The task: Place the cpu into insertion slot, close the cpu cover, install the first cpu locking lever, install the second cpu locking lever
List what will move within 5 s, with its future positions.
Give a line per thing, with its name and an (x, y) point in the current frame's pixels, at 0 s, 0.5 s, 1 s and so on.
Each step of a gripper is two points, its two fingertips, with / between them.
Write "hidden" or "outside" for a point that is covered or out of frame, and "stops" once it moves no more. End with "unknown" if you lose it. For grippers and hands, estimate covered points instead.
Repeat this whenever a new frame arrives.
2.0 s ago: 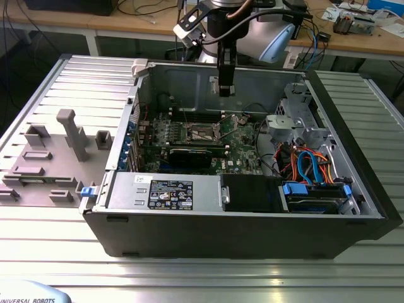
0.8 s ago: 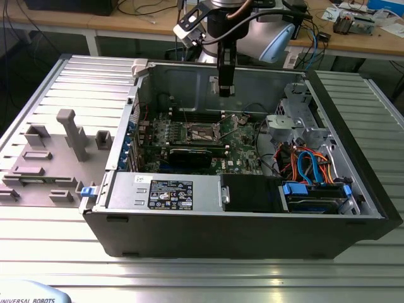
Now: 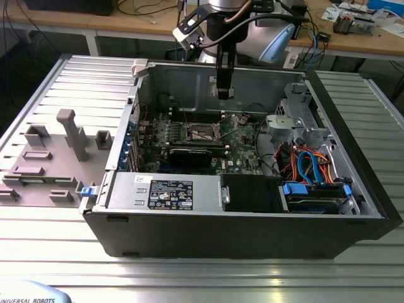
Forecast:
square silver CPU: (223, 93) (219, 96) (217, 99) (217, 99) (217, 99) (217, 101) (216, 105) (215, 107) (214, 109) (213, 111) (212, 113)
gripper: (222, 99)/(223, 87) (219, 103)/(218, 91) (217, 105)/(217, 93) (217, 106)/(217, 94) (217, 106)/(217, 94) (217, 108)/(216, 96) (216, 112)/(216, 99) (215, 116)/(214, 103) stops

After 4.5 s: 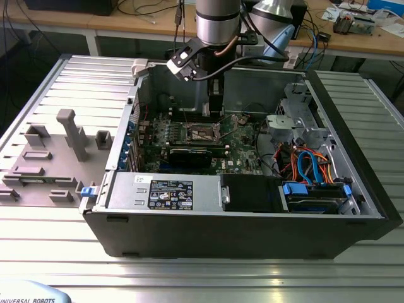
square silver CPU: (213, 111) (212, 113) (211, 114) (210, 116) (209, 118) (208, 120) (207, 123) (205, 125) (203, 128) (202, 129) (202, 131)
gripper: (214, 118)/(214, 105) (214, 118)/(214, 106) (214, 118)/(214, 106) (213, 121)/(213, 109) (210, 125)/(209, 112) (209, 127)/(208, 115) (208, 130)/(207, 117) (206, 132)/(205, 120) (204, 135)/(203, 123) (203, 137)/(203, 125) (203, 139)/(203, 127)

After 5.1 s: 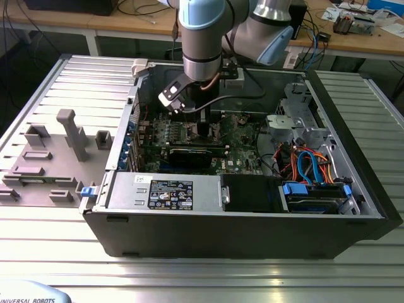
gripper: (203, 139)/(203, 127) (203, 140)/(202, 128) (203, 140)/(202, 128) (203, 141)/(203, 128) (203, 141)/(202, 127) (203, 139)/(203, 125) (204, 135)/(204, 123) (204, 133)/(204, 126) stops

